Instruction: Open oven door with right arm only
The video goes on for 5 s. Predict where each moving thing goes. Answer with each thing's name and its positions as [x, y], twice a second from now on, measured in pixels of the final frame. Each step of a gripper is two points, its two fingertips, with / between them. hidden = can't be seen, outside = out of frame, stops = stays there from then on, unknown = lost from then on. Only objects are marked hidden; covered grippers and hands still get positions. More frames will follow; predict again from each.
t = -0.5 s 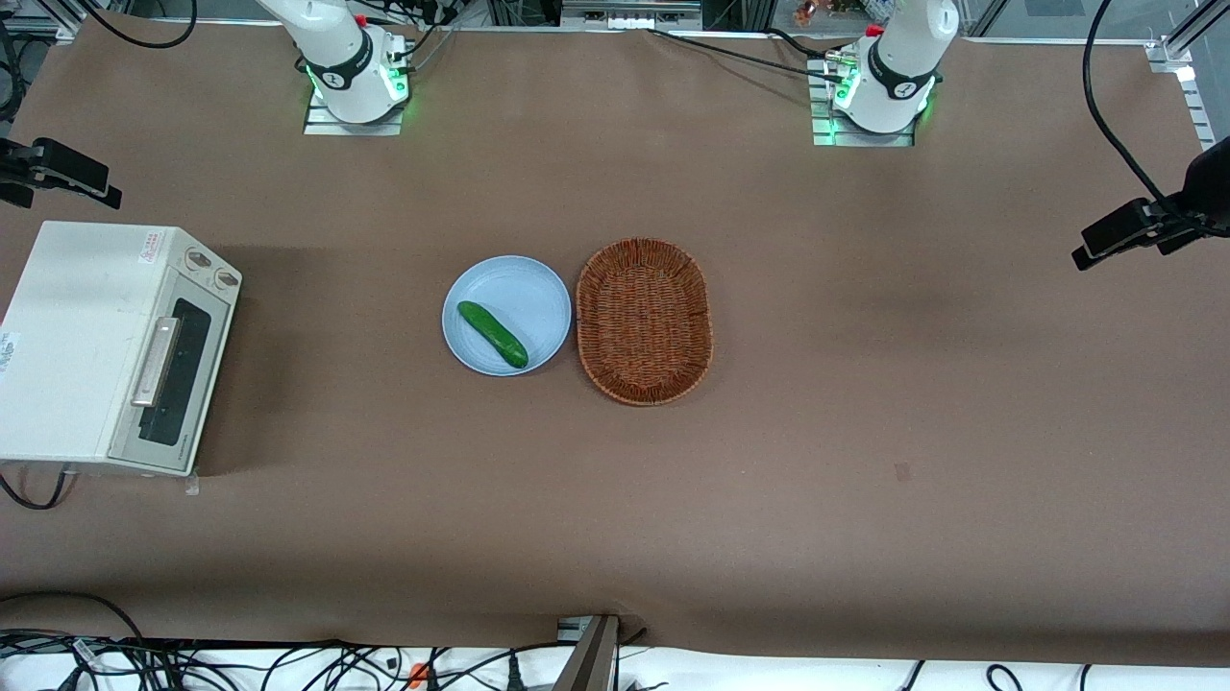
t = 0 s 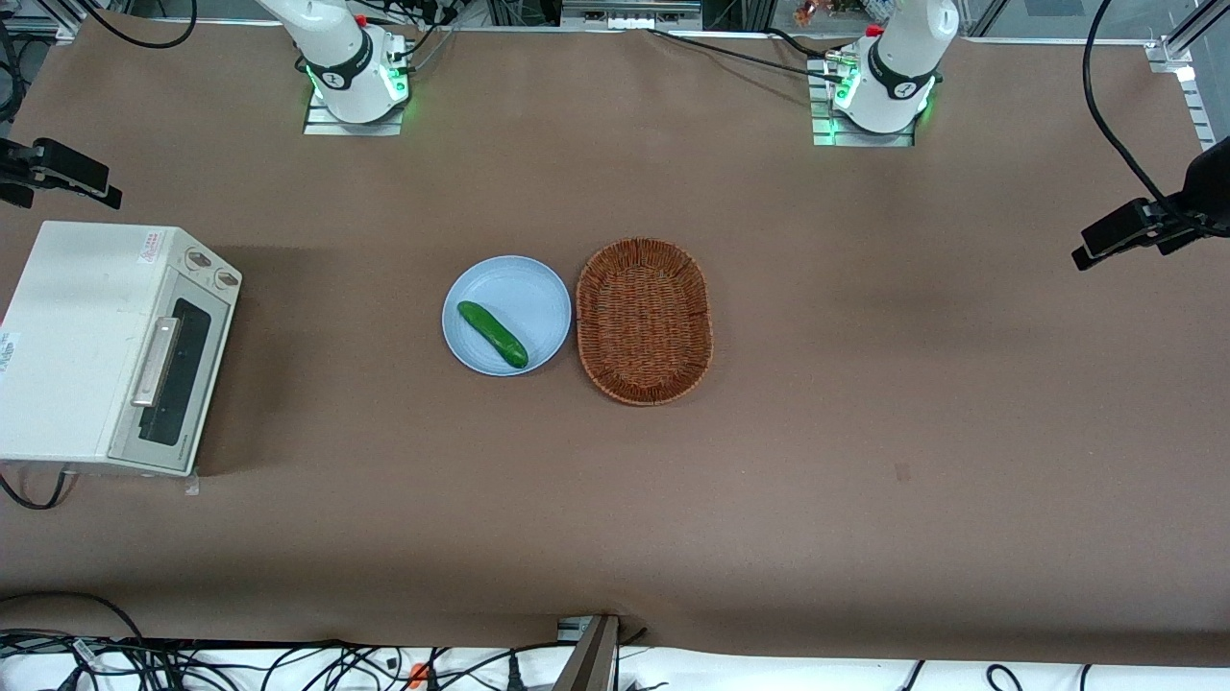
gripper: [36, 202]/[116, 203] [49, 211]/[127, 212] [68, 212]/[145, 212] [115, 234]/[179, 232] [187, 276]/[201, 275] [181, 311]/[182, 311] [168, 339]/[169, 339] [144, 343]/[145, 343] [149, 347]/[150, 347] [165, 348]/[165, 348] [206, 353]/[206, 353]

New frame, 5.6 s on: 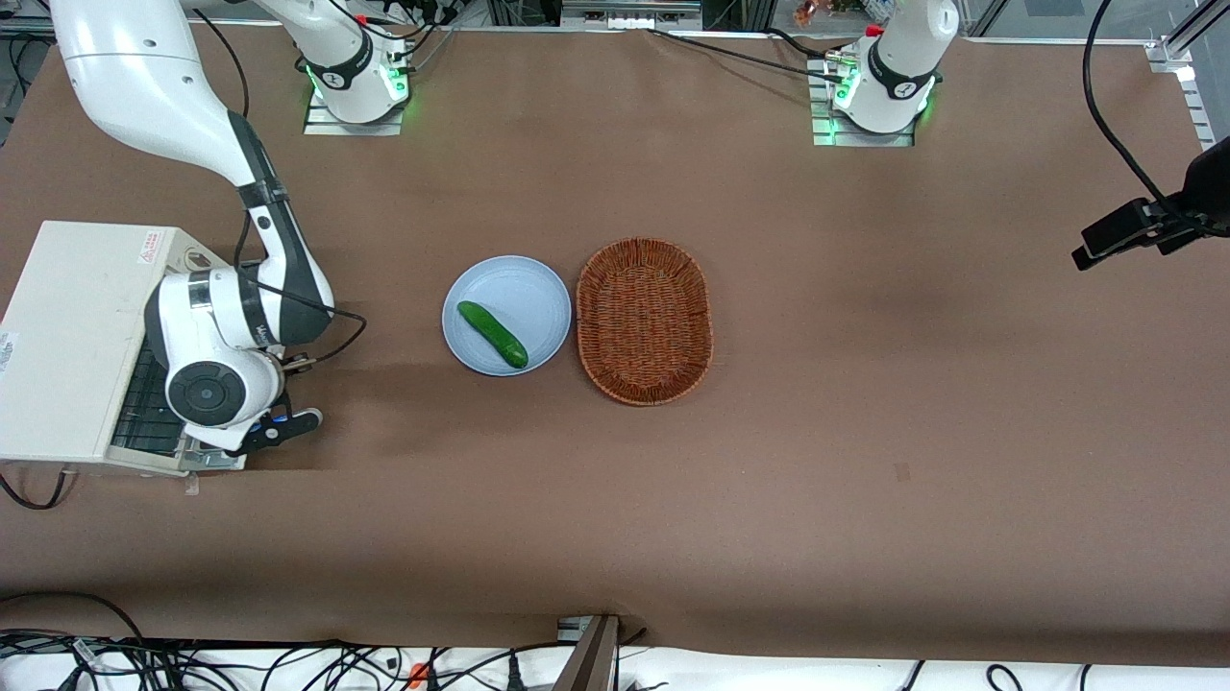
gripper: [273, 371]/[274, 371] [303, 383]/[303, 382] [308, 385]/[308, 385] [309, 381]/[310, 381] [329, 367]/[330, 367] [322, 370]/[326, 370] [259, 359]/[307, 358] [197, 325]/[263, 324] [119, 256]/[190, 258] [55, 208]/[131, 210] [43, 193]/[121, 194]

